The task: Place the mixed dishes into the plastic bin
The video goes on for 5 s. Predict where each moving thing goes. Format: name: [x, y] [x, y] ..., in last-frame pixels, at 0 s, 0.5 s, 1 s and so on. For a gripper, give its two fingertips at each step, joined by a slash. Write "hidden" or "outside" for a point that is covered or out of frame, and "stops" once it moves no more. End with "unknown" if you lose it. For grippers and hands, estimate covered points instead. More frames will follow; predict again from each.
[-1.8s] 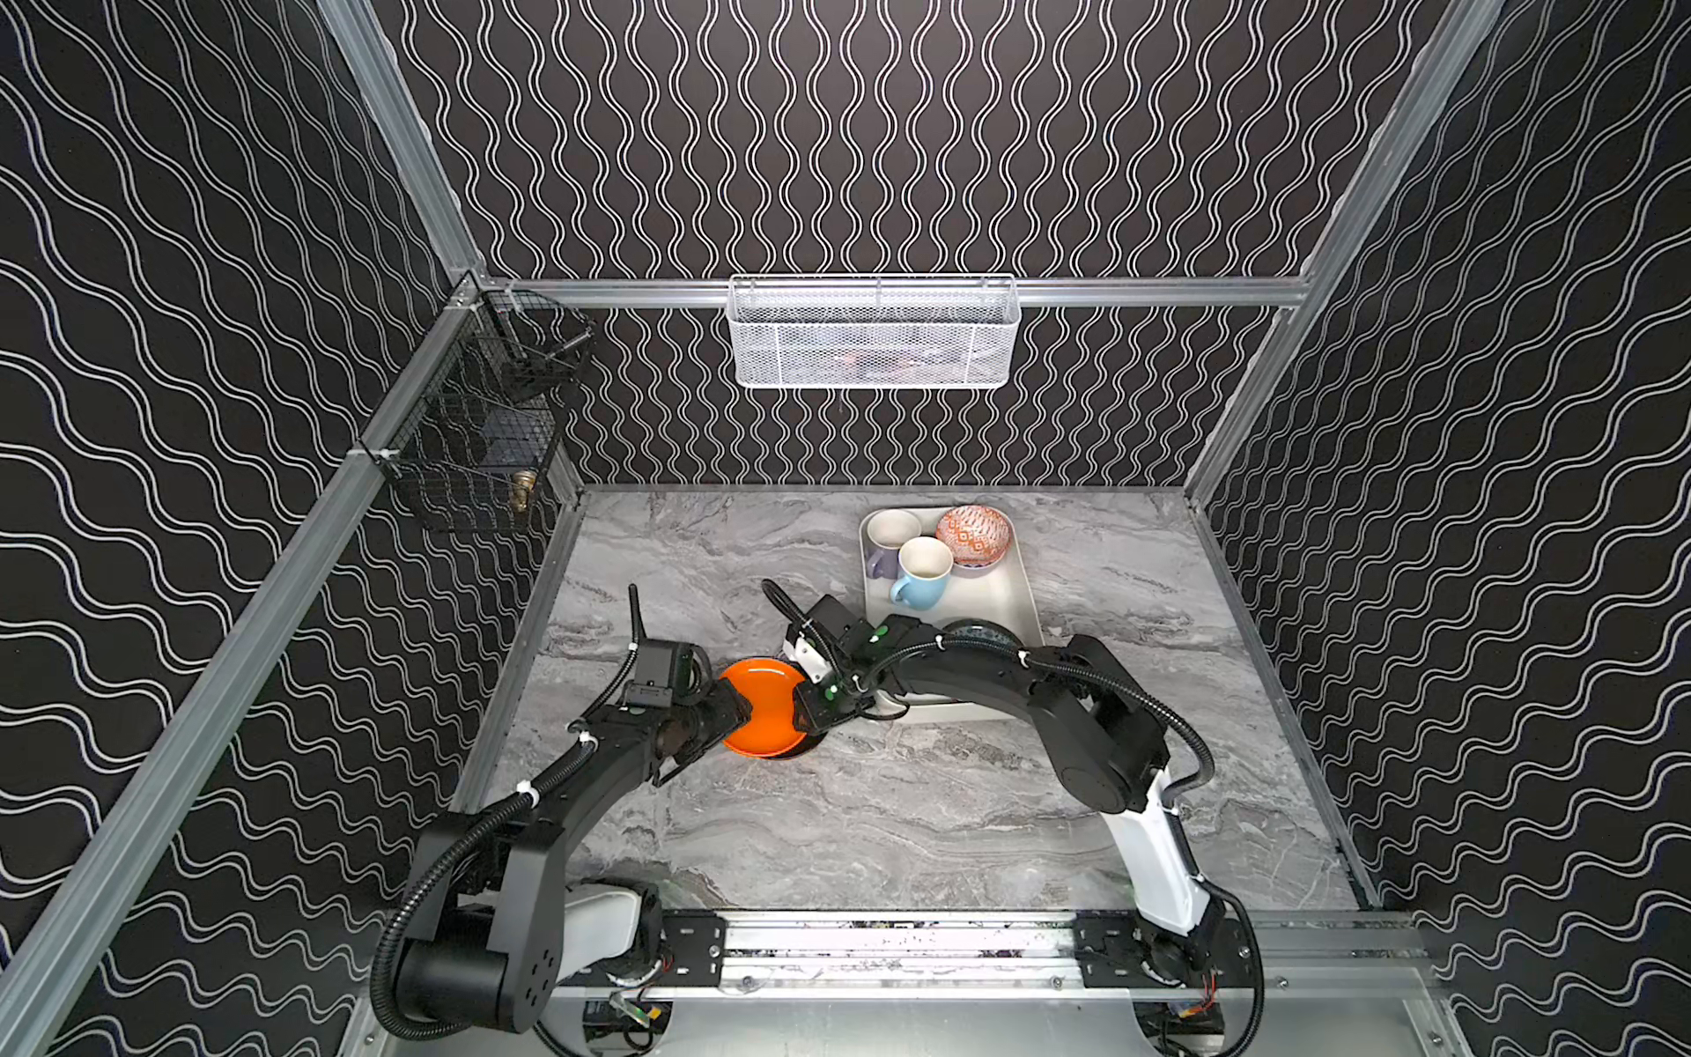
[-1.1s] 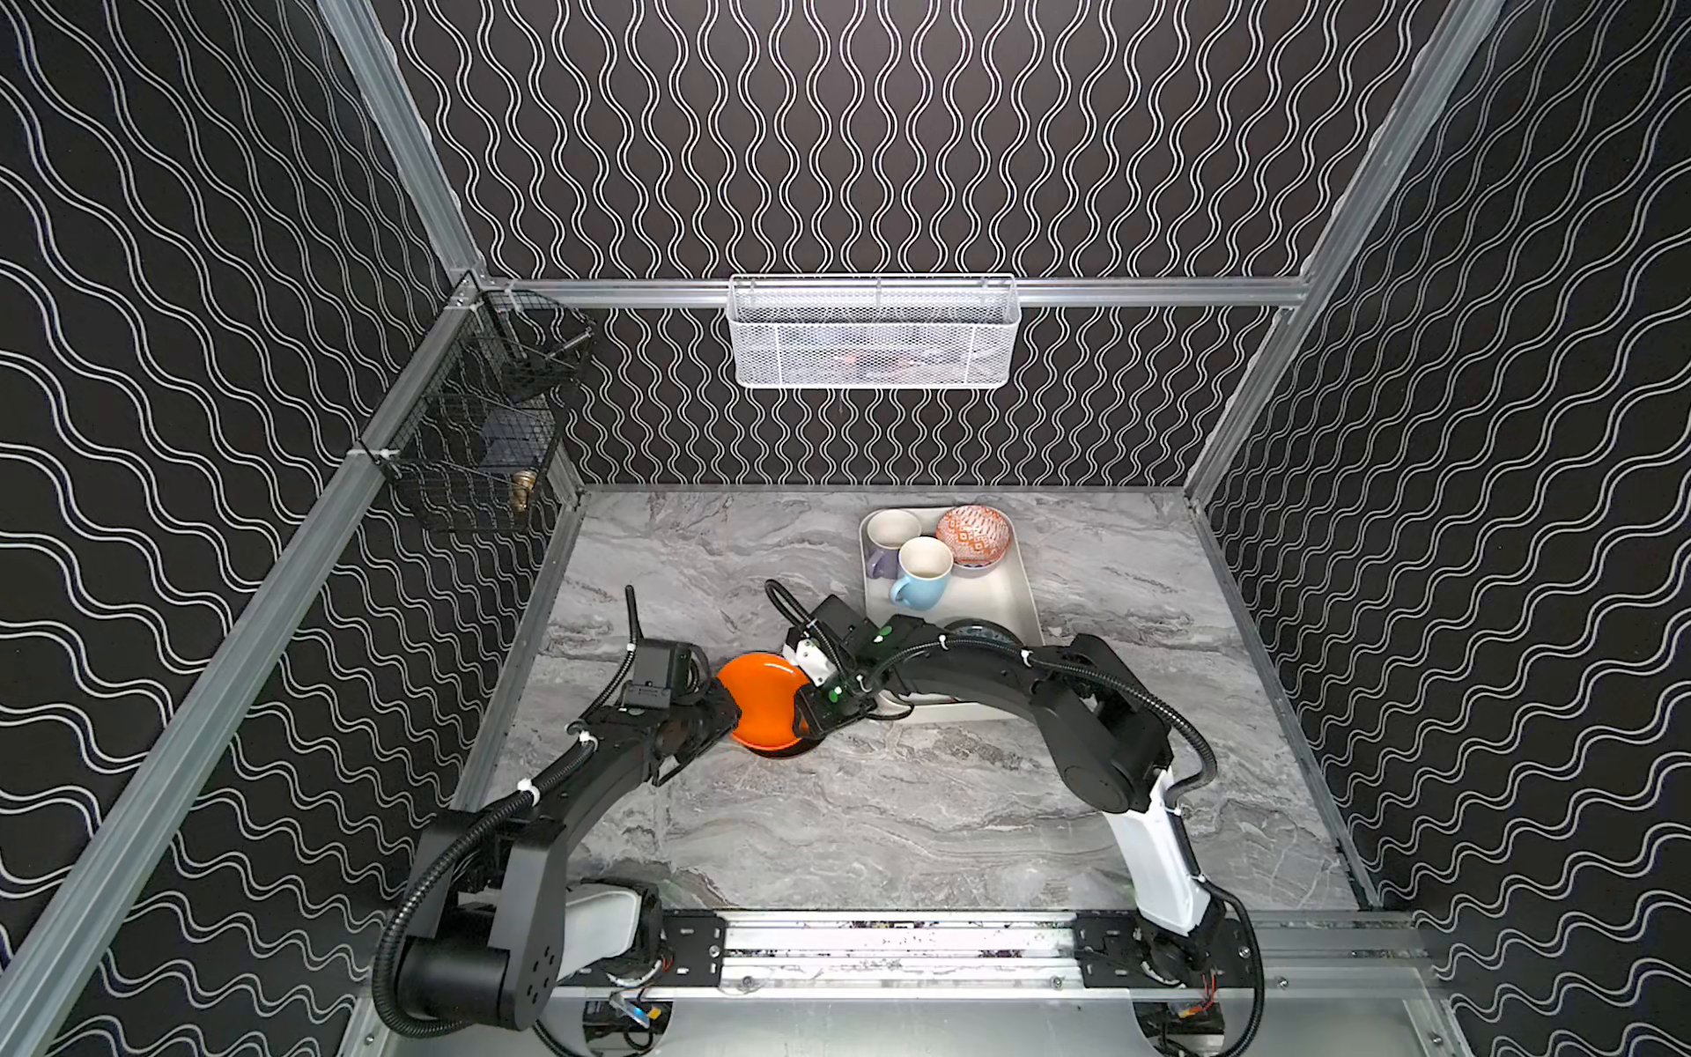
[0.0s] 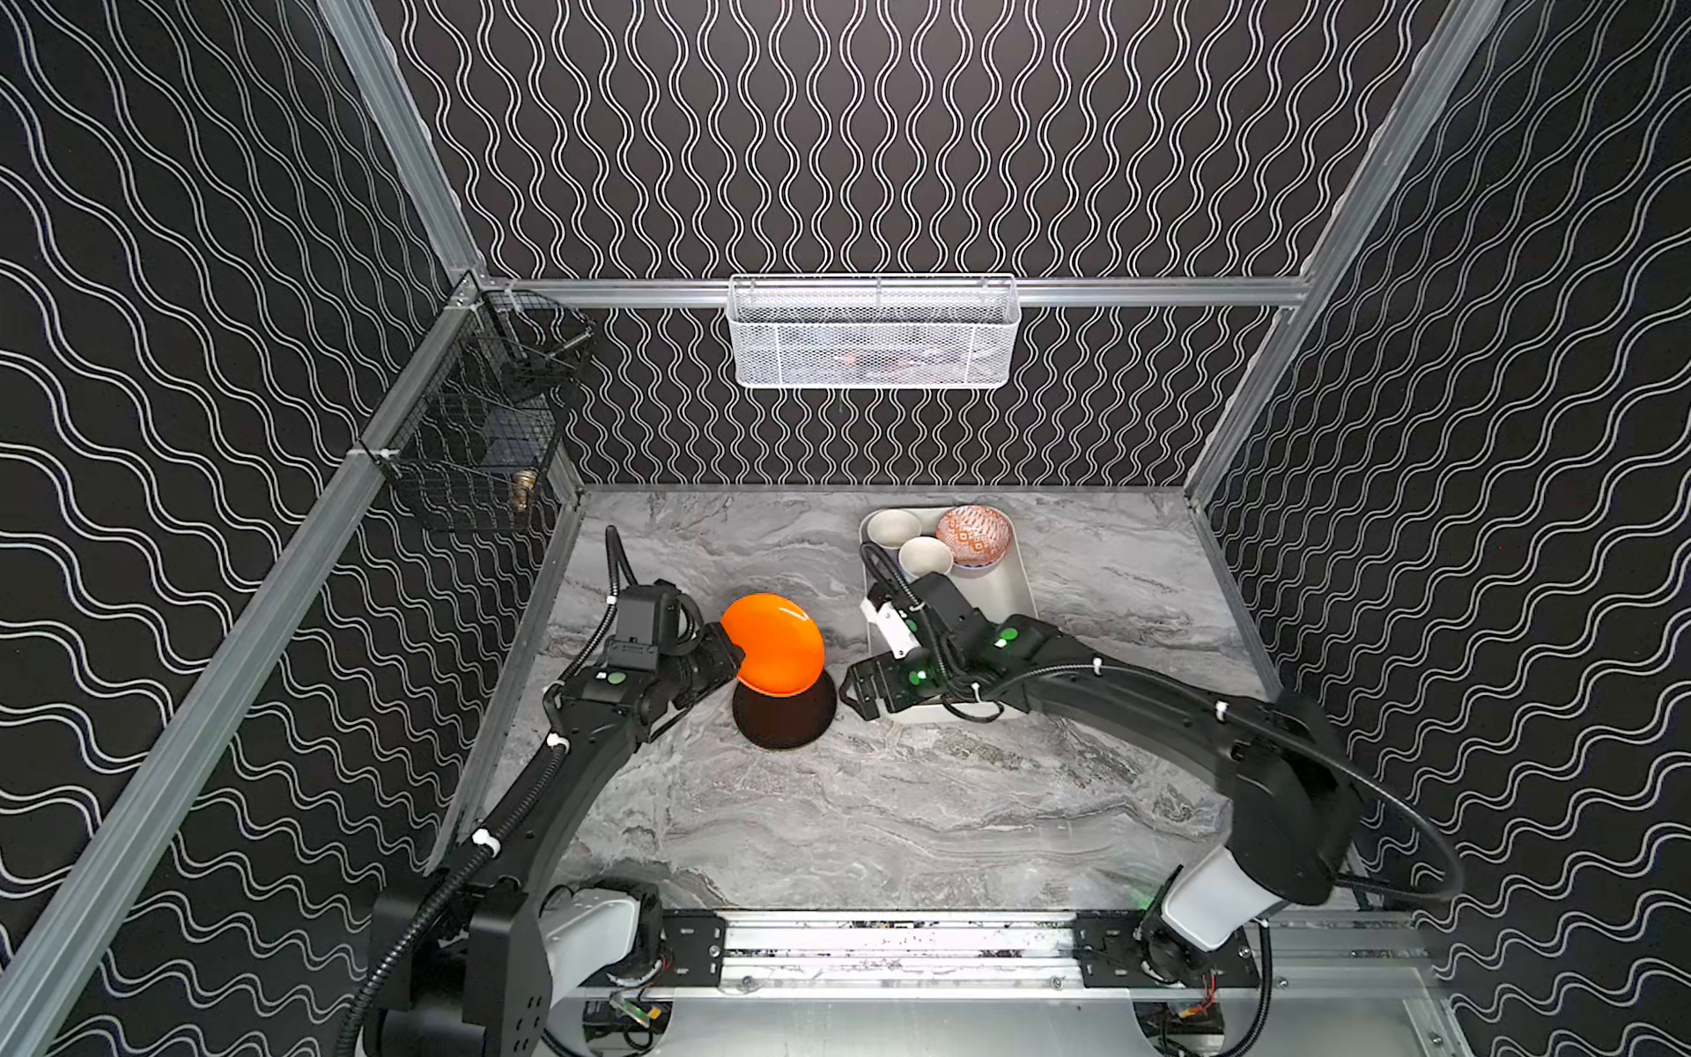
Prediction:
orange plate: [771, 645] [877, 632] [961, 646] [979, 653] stops
robot's left gripper: [741, 652]/[744, 650] [848, 632]/[851, 631] [935, 642]/[938, 641] [947, 649]/[975, 642] [928, 657]/[962, 650] [931, 662]/[949, 659] [934, 666]/[950, 664] [916, 658]/[953, 652] [739, 687]/[780, 666] [722, 737]/[756, 709] [719, 738]/[749, 708]
robot's right gripper: [846, 694]/[899, 670] [951, 666]/[1015, 656] [1013, 668]/[1083, 665] [1028, 668]/[1100, 666] [1026, 675]/[1096, 672] [1025, 676]/[1095, 674] [1027, 676]/[1096, 674] [1017, 676]/[1085, 672] [913, 687]/[972, 665] [815, 702]/[870, 673] [811, 694]/[830, 685]

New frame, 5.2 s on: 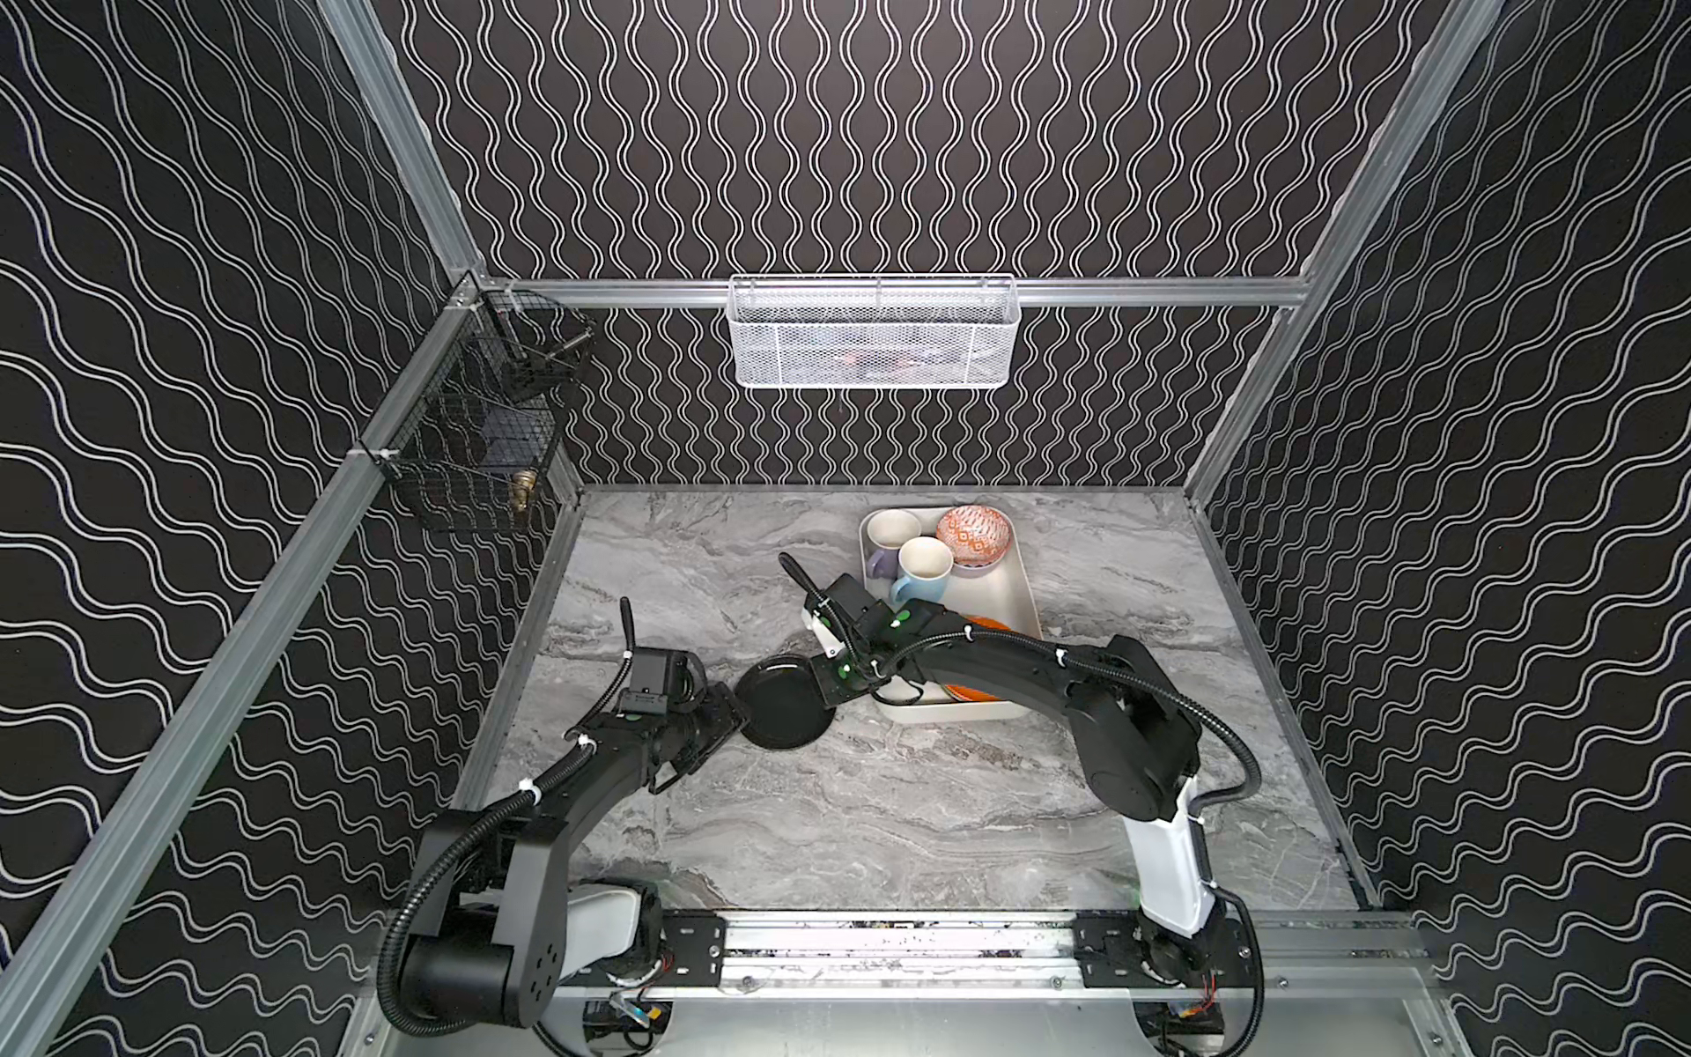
black plate: [785, 703] [785, 703] [782, 703] [768, 706] [762, 705] [766, 701] [772, 684] [829, 640] [933, 637] [980, 648] [988, 653]
robot's left gripper: [719, 738]/[749, 708] [724, 729]/[753, 700] [728, 724]/[756, 696] [731, 721]/[758, 695] [737, 724]/[752, 709] [745, 708]/[749, 705] [738, 689]/[742, 686] [791, 637]/[795, 634] [920, 632]/[925, 630] [961, 643]/[967, 642] [961, 657]/[990, 649]
robot's right gripper: [812, 692]/[831, 684] [813, 699]/[838, 688] [814, 704]/[834, 695] [803, 719]/[821, 712] [797, 723]/[816, 714] [801, 720]/[823, 710] [829, 703]/[857, 689] [909, 675]/[942, 663] [1000, 663]/[1041, 656] [1032, 655]/[1075, 651] [1032, 658]/[1089, 653]

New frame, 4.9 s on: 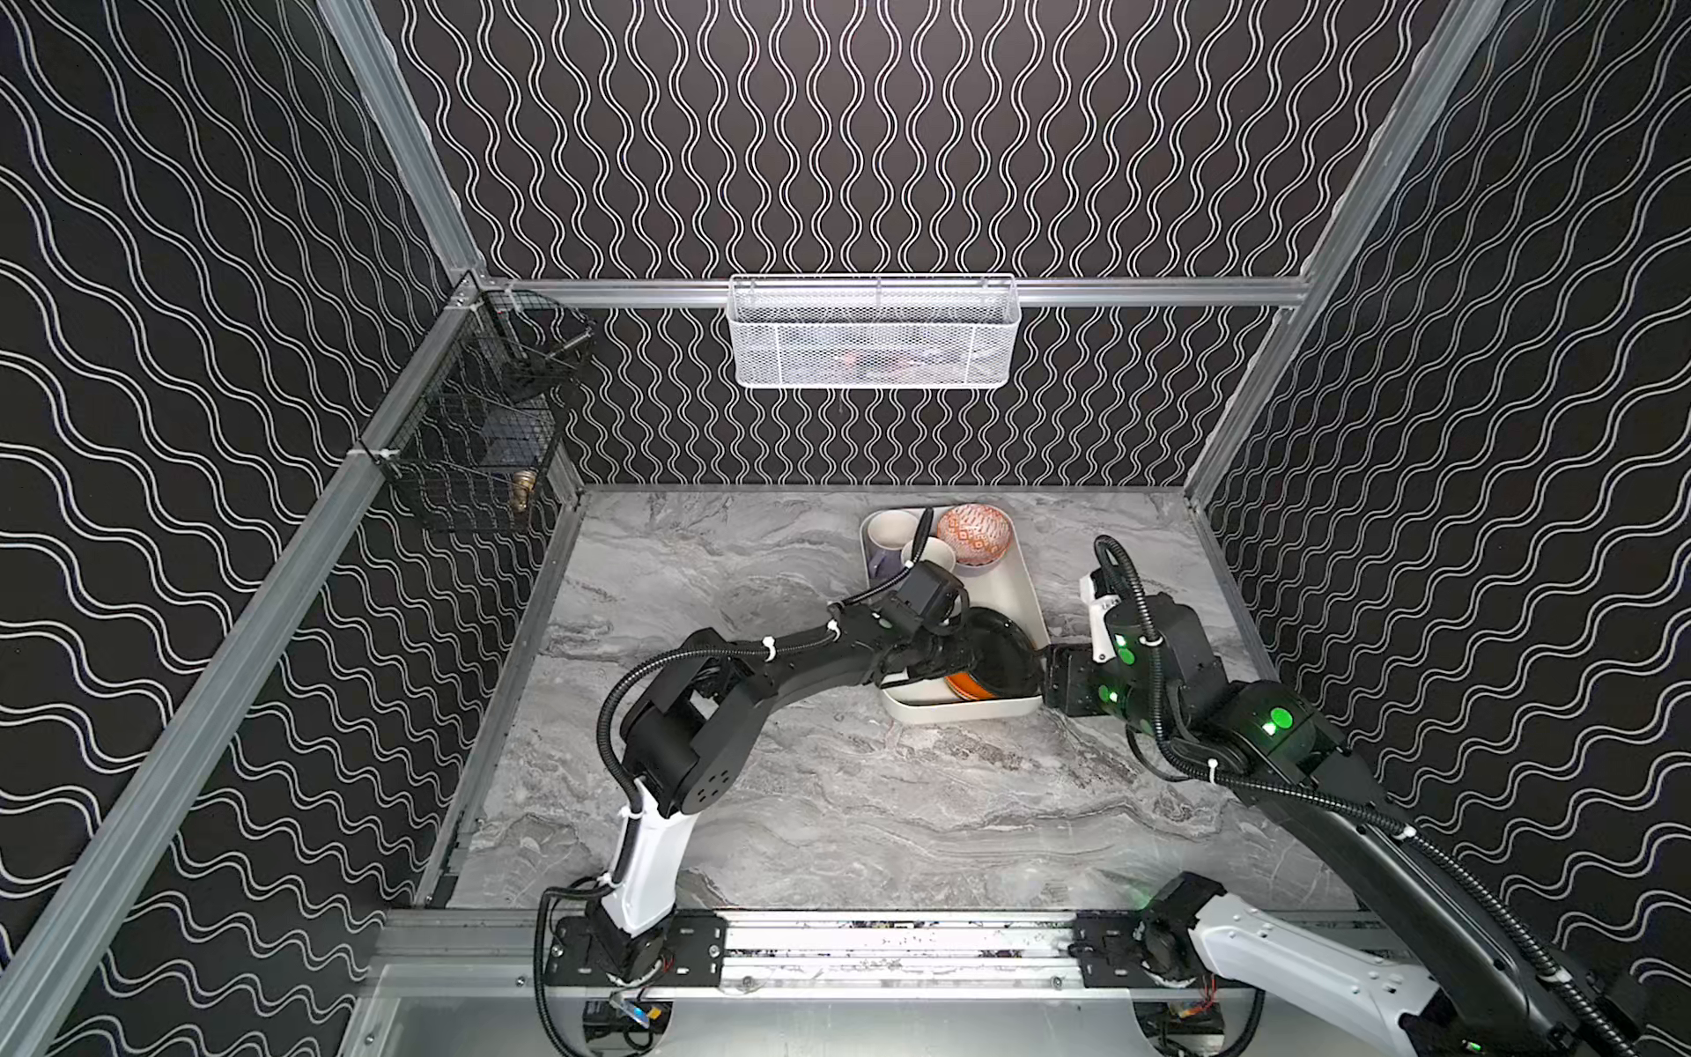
black plate: [988, 653] [989, 654] [991, 655] [993, 655] [994, 655] [990, 655] [988, 655] [970, 658] [964, 658] [947, 686] [937, 712]
white plastic bin: [954, 613] [954, 613] [954, 613] [955, 613] [956, 613] [956, 613] [954, 613] [940, 611] [935, 610] [920, 637] [913, 660]
robot's left gripper: [969, 655]/[983, 651] [942, 660]/[983, 652] [935, 662]/[960, 658] [942, 663]/[949, 662] [929, 663]/[964, 658] [839, 665]/[881, 656] [817, 677]/[856, 666] [840, 664]/[875, 652] [852, 677]/[868, 672] [836, 696]/[844, 694] [820, 733]/[833, 730]
robot's right gripper: [1034, 657]/[1086, 653] [1026, 666]/[1090, 659] [1021, 666]/[1087, 659] [1020, 671]/[1088, 664] [1020, 671]/[1090, 665] [1042, 666]/[1068, 667] [1043, 666]/[1057, 667] [1024, 675]/[1031, 676] [1017, 679]/[1024, 680] [1001, 706]/[1008, 707] [988, 736]/[1002, 736]

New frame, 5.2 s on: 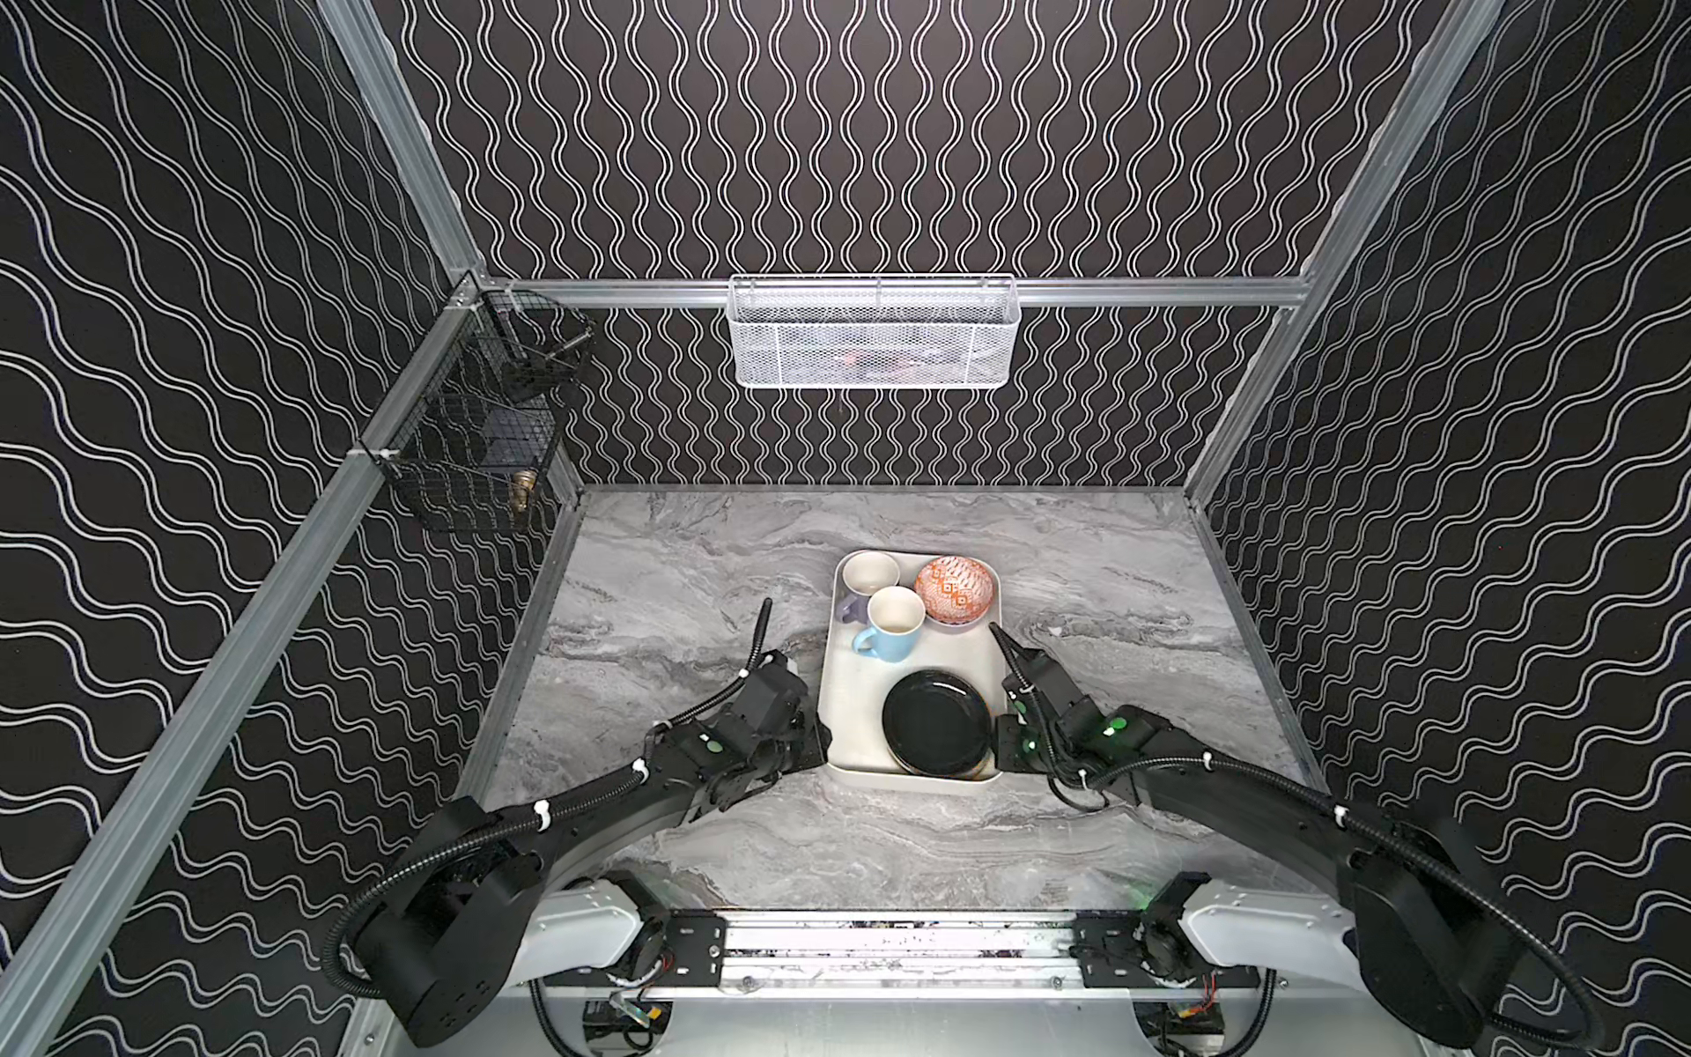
black plate: [935, 721] [946, 719] [993, 700] [971, 707] [951, 713] stops
white plastic bin: [912, 669] [922, 666] [959, 655] [944, 660] [928, 663] stops
robot's left gripper: [816, 740]/[832, 736] [838, 712]/[854, 708] [882, 700]/[896, 698] [856, 694]/[864, 693] [817, 697]/[848, 690] [752, 637]/[818, 627] [706, 623]/[772, 621] [666, 642]/[731, 641] stops
robot's right gripper: [992, 740]/[1014, 740] [999, 723]/[1029, 724] [1017, 713]/[1050, 715] [1020, 713]/[1053, 715] [1010, 713]/[1046, 714] [1024, 674]/[1091, 683] [1083, 612]/[1146, 629] [1082, 604]/[1146, 612] [1088, 637]/[1153, 642] [1100, 625]/[1165, 632] [1098, 626]/[1162, 633]

